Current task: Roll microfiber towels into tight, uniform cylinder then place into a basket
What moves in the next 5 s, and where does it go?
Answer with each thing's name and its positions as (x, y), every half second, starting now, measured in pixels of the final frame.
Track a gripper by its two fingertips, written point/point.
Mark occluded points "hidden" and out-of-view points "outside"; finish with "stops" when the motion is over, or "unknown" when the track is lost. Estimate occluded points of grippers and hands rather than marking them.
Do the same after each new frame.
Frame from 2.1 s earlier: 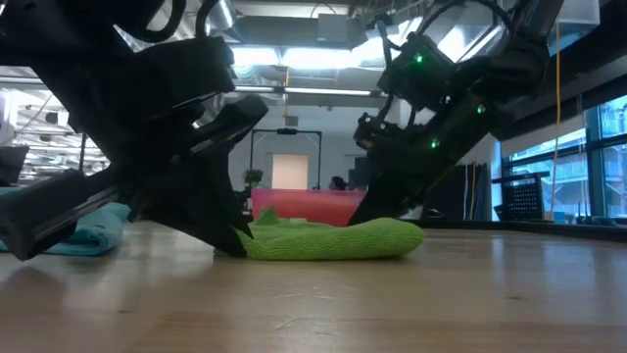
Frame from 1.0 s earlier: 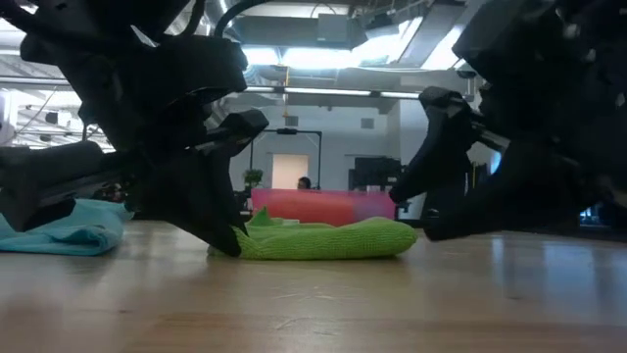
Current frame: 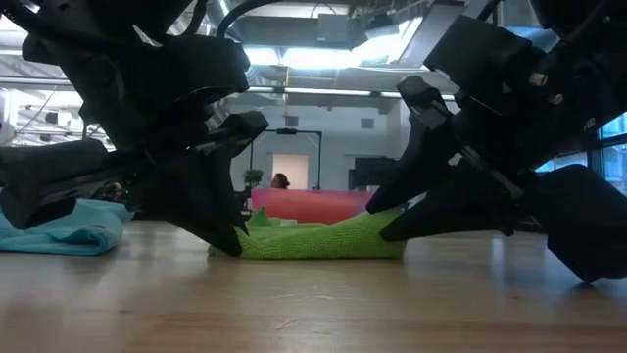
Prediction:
green microfiber towel: (312, 238) (312, 239) (312, 240) (308, 240) (289, 225) (270, 217) (266, 187) (260, 211) (258, 234) stops
robot's left gripper: (241, 252)/(241, 252) (240, 252)/(240, 252) (240, 252)/(240, 252) (226, 253)/(226, 253) (175, 189)/(175, 189) (160, 215)/(160, 215) (144, 160)/(144, 160) (169, 190)/(169, 190) (172, 240)/(172, 240) (181, 245)/(176, 242) (211, 229)/(193, 226)
robot's right gripper: (392, 260)/(377, 234) (410, 280)/(377, 233) (407, 276)/(386, 248) (404, 260)/(403, 259) (418, 253)/(418, 253) (393, 239)/(393, 239) (398, 171)/(398, 171) (375, 227)/(374, 227) (360, 245)/(360, 245) (363, 271)/(363, 271) (365, 275)/(365, 275)

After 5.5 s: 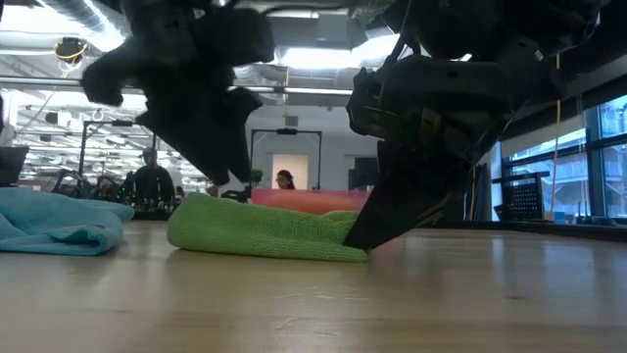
green microfiber towel: (265, 230) (266, 231) (271, 234) (274, 236) (276, 232) (283, 223) (291, 213) (276, 221) (266, 224) (262, 227) (262, 227)
robot's left gripper: (243, 180)/(222, 184) (230, 206)/(193, 230) (249, 232)/(221, 259) (238, 266)/(236, 268) (221, 247)/(221, 247) (229, 218)/(229, 218) (261, 191)/(261, 191) (249, 206)/(248, 206) (239, 206)/(239, 206) (234, 212)/(231, 208) (224, 168)/(208, 155)
robot's right gripper: (366, 276)/(366, 276) (366, 277)/(366, 277) (366, 277)/(366, 277) (358, 261)/(359, 263) (385, 171)/(379, 179) (383, 102)/(362, 110) (369, 180)/(350, 161) (356, 236)/(343, 204) (324, 255)/(319, 234) (315, 263)/(315, 262) (316, 259)/(317, 260)

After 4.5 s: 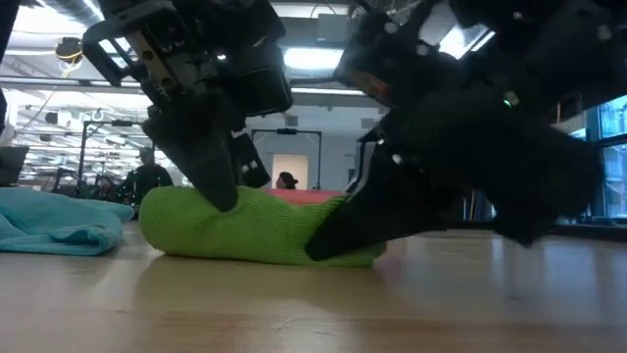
robot's left gripper: (234, 212)/(231, 208) (224, 168)/(208, 155) (219, 159)/(198, 154) (225, 177)/(197, 181) (235, 235)/(214, 245) (199, 246)/(199, 246) (203, 243)/(203, 243) (208, 240)/(208, 240) (218, 236)/(204, 233) (244, 168)/(221, 166) (246, 186)/(220, 201)
robot's right gripper: (315, 263)/(315, 262) (316, 259)/(317, 260) (303, 250)/(303, 251) (302, 251)/(303, 252) (307, 256)/(308, 258) (316, 233)/(318, 238) (315, 111)/(312, 131) (300, 204)/(300, 204) (315, 243)/(315, 243) (331, 261)/(331, 261) (332, 265)/(332, 265)

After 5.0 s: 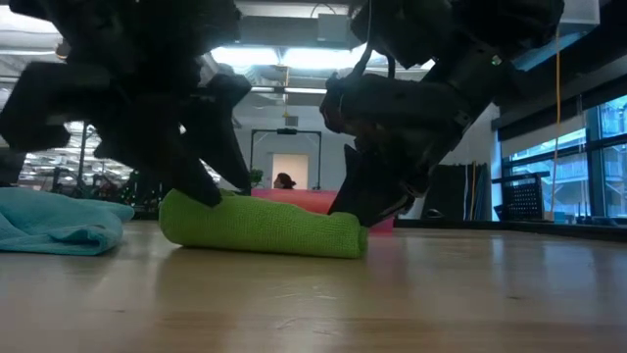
green microfiber towel: (262, 226) (265, 227) (273, 229) (274, 225) (272, 222) (274, 221) (274, 221) (274, 220) (274, 220) (276, 224) (280, 228)
robot's left gripper: (246, 186)/(220, 201) (254, 215)/(229, 239) (248, 236)/(247, 237) (240, 244)/(240, 244) (248, 220)/(248, 220) (248, 225)/(248, 225) (258, 227)/(257, 226) (268, 203)/(260, 200) (277, 173)/(256, 177) (272, 213)/(256, 234) (274, 222)/(262, 244)
robot's right gripper: (332, 265)/(332, 265) (332, 266)/(333, 266) (329, 255)/(329, 255) (325, 166)/(327, 173) (320, 141)/(319, 149) (299, 205)/(304, 204) (318, 232)/(324, 231) (324, 254)/(326, 254) stops

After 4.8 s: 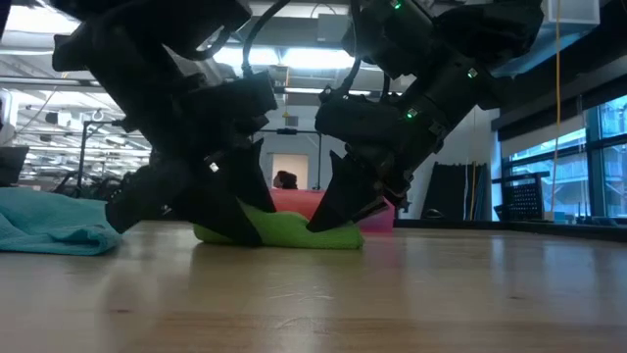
robot's left gripper: (273, 220)/(259, 243) (268, 238)/(265, 242) (263, 240)/(262, 240) (267, 231)/(266, 230) (262, 233)/(261, 232) (254, 237)/(254, 236) (274, 232)/(268, 224) (282, 193)/(275, 187) (269, 178)/(252, 192) (277, 214)/(257, 245) (274, 225)/(256, 255)
robot's right gripper: (323, 258)/(326, 259) (321, 247)/(323, 247) (331, 177)/(332, 178) (330, 176)/(332, 176) (313, 165)/(314, 166) (294, 213)/(296, 213) (298, 228)/(300, 228) (303, 242)/(306, 242) (303, 245)/(306, 245) stops

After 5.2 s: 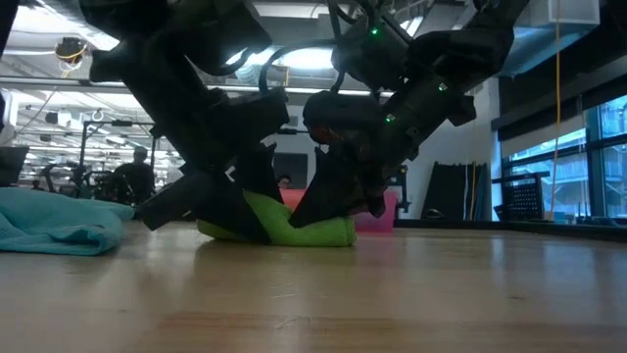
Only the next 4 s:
green microfiber towel: (275, 224) (277, 224) (292, 207) (307, 191) (321, 175) (317, 189) (315, 197) stops
robot's left gripper: (273, 230)/(256, 257) (261, 254)/(259, 257) (280, 169)/(280, 170) (291, 130)/(291, 131) (319, 166)/(319, 166) (314, 205)/(313, 207) (312, 185)/(308, 194) (314, 131)/(311, 134) (281, 8)/outside
robot's right gripper: (301, 245)/(304, 247) (301, 226)/(303, 229) (364, 86)/(365, 89) (378, 62)/(379, 64) (375, 78)/(377, 79) (376, 84)/(377, 85) (375, 84)/(377, 85) (378, 88)/(379, 88) (383, 94)/(384, 95)

